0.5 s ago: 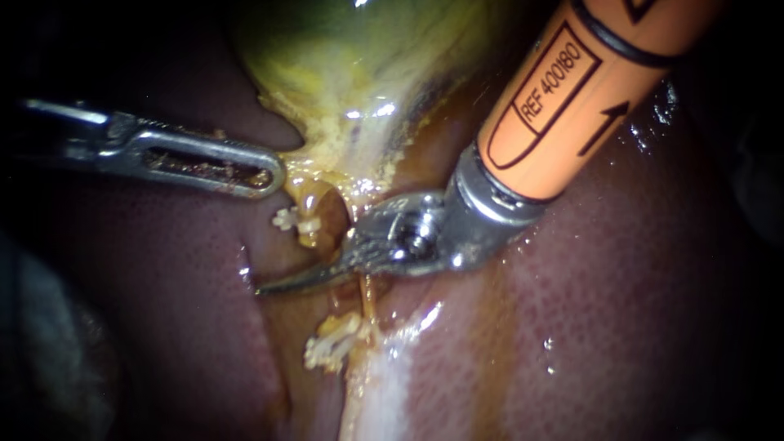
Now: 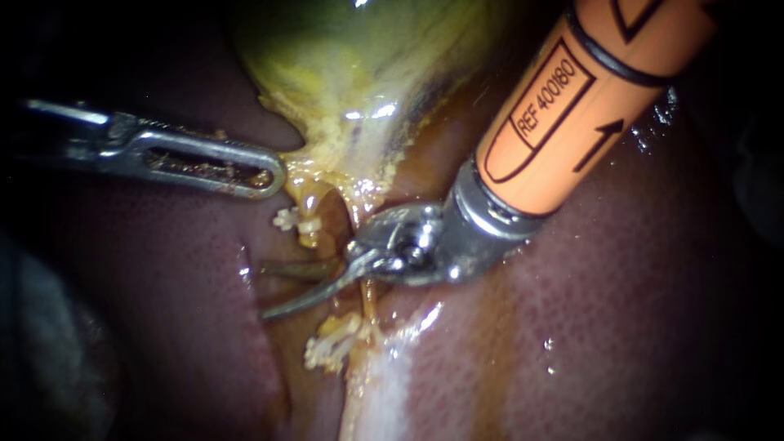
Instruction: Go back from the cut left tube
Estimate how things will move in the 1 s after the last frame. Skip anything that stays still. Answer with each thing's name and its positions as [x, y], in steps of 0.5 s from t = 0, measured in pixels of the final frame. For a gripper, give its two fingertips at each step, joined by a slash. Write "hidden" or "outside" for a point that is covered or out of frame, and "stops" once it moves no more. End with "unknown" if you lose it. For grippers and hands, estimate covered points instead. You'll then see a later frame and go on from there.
right gripper: [256, 268]/[262, 317] [309, 273]/[307, 339] [479, 243]/[492, 317]

